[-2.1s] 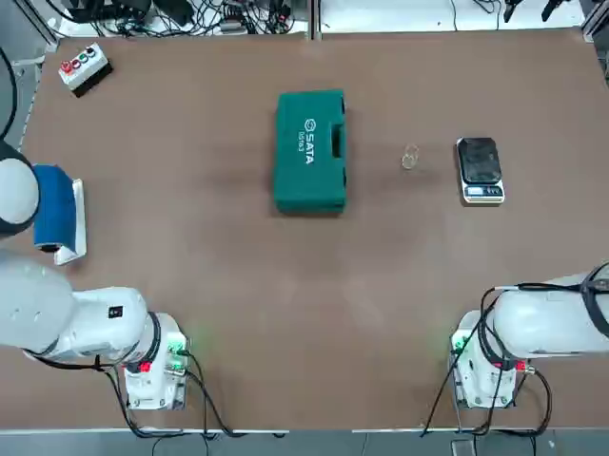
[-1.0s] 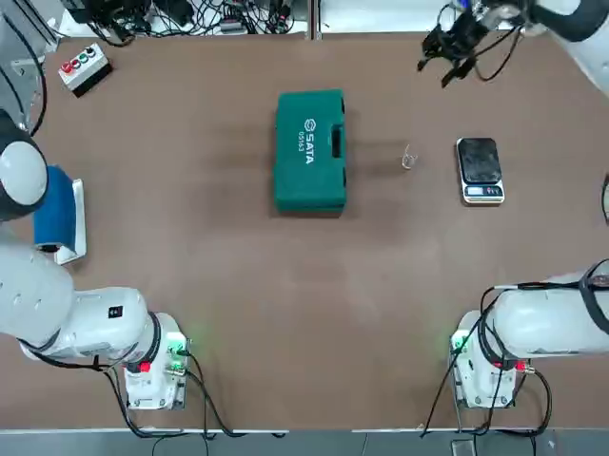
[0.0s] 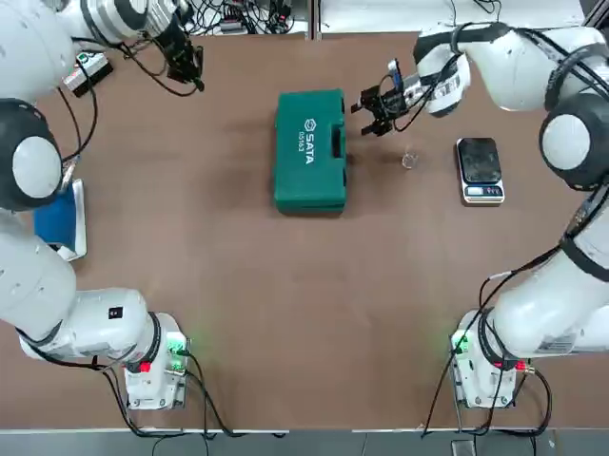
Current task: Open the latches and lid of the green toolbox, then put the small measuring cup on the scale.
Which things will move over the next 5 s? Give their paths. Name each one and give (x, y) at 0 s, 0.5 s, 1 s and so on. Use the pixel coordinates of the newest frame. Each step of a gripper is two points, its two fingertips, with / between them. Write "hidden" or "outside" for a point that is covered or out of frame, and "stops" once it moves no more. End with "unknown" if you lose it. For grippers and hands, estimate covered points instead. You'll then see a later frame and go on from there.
green toolbox: (310, 151) (310, 151) (310, 151) (310, 151) (310, 150) (309, 148) (308, 147) (308, 144) (307, 141) (306, 138) (306, 136)
left gripper: (201, 91)/(204, 86) (217, 107)/(220, 102) (229, 118)/(232, 113) (237, 121)/(240, 116) (242, 123)/(245, 118) (245, 125)/(248, 120) (249, 128)/(252, 122) (248, 129)/(250, 123) (249, 128)/(251, 122) (249, 124)/(251, 118) (245, 124)/(248, 119)
right gripper: (351, 110)/(362, 133) (346, 120)/(355, 142) (341, 126)/(349, 147) (338, 126)/(345, 147) (336, 125)/(342, 143) (334, 123)/(339, 137) (332, 121)/(336, 130) (330, 111)/(334, 120) (324, 106)/(327, 115) (314, 100)/(318, 108) (303, 92)/(307, 98)

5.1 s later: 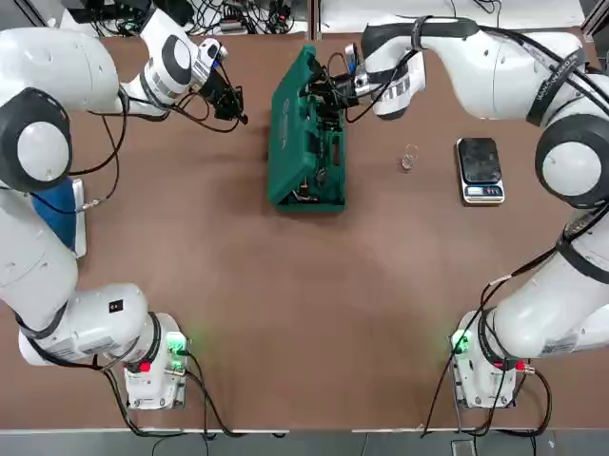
green toolbox: (305, 136) (303, 134) (301, 134) (291, 137) (285, 139) (282, 139) (280, 140) (278, 141) (276, 142) stops
left gripper: (245, 124)/(247, 119) (245, 124)/(247, 119) (246, 120)/(249, 115) (240, 116)/(243, 111) (236, 115)/(239, 109) (231, 114)/(234, 109) (227, 113)/(230, 108) (224, 114)/(226, 108) (221, 116)/(223, 110) (217, 118)/(220, 112) (212, 120)/(215, 114)
right gripper: (301, 90)/(304, 96) (285, 59)/(286, 79) (274, 57)/(275, 78) (265, 67)/(270, 92) (272, 60)/(281, 93) (293, 52)/(306, 84) (330, 57)/(348, 81) (391, 54)/(414, 68) (451, 47)/(484, 51) (482, 43)/(518, 45) (496, 39)/(533, 43)

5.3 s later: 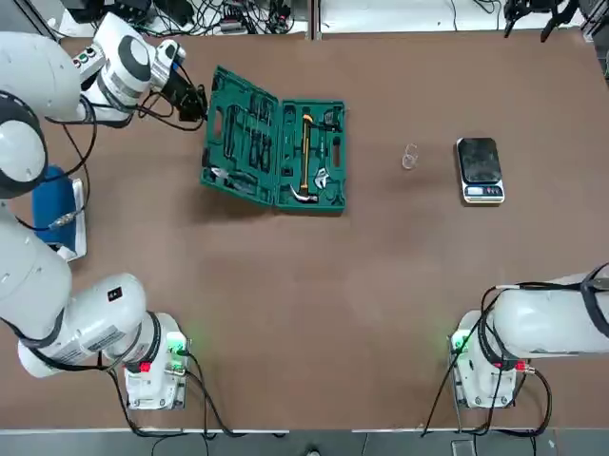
left gripper: (209, 121)/(212, 115) (207, 124)/(210, 119) (207, 126)/(209, 121) (207, 131)/(210, 126) (207, 137)/(210, 131) (208, 141)/(211, 135) (208, 142)/(210, 136) (198, 130)/(201, 124) (153, 99)/(159, 94) (136, 60)/(142, 55) (100, 21)/(106, 16)
right gripper: (505, 37)/(542, 42) (471, 67)/(503, 69) (430, 102)/(459, 105) (411, 122)/(436, 127) (402, 140)/(421, 144) (399, 149)/(415, 153) (400, 152)/(412, 155) (402, 153)/(409, 155) (403, 151)/(409, 153) stops

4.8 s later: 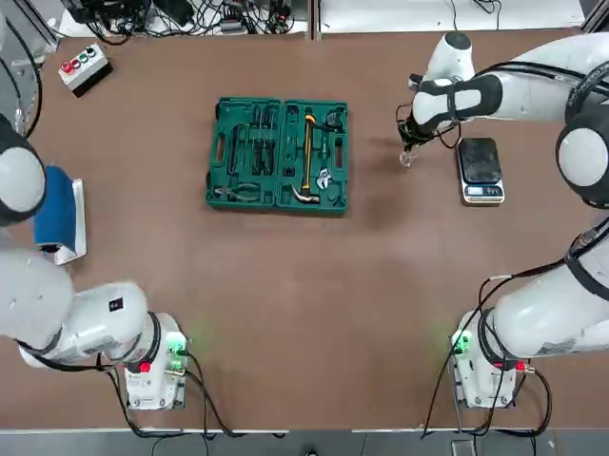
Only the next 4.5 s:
small clear measuring cup: (407, 155) (416, 142) (462, 135) (481, 140) (481, 152) stops
right gripper: (403, 149)/(409, 151) (412, 138)/(418, 140) (458, 130)/(465, 132) (477, 135)/(484, 137) (478, 147)/(485, 149) (479, 149)/(486, 151) (478, 149)/(490, 152) (484, 140)/(497, 142) (489, 103)/(512, 102) (497, 29)/(532, 26)

